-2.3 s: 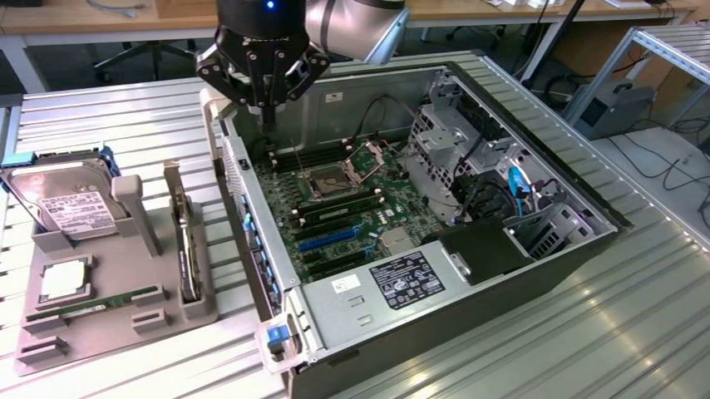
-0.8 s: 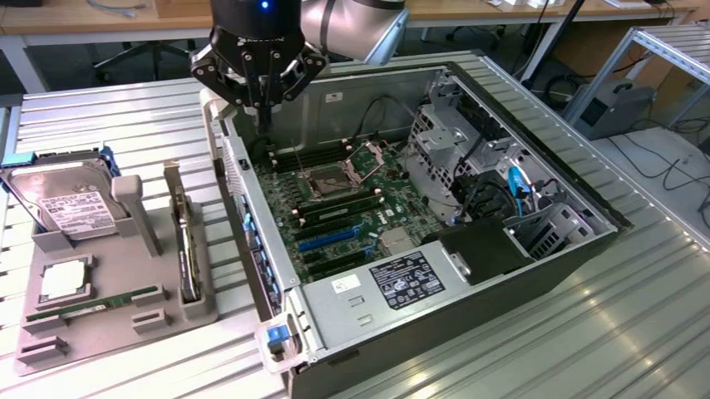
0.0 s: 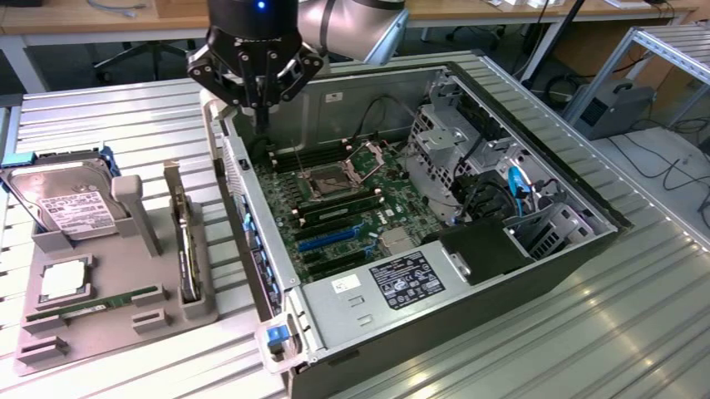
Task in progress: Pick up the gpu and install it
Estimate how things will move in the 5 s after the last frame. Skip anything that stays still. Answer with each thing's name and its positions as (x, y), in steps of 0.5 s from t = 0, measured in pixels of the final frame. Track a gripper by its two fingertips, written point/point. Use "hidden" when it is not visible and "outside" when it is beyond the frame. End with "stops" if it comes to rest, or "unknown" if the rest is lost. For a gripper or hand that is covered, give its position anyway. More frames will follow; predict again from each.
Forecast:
gripper: (262, 128)/(261, 129) (260, 129)/(260, 129) (258, 129)/(258, 129) (256, 129)/(256, 129) (254, 130)/(254, 130) (252, 130)/(252, 130) (251, 130)/(250, 130) stops

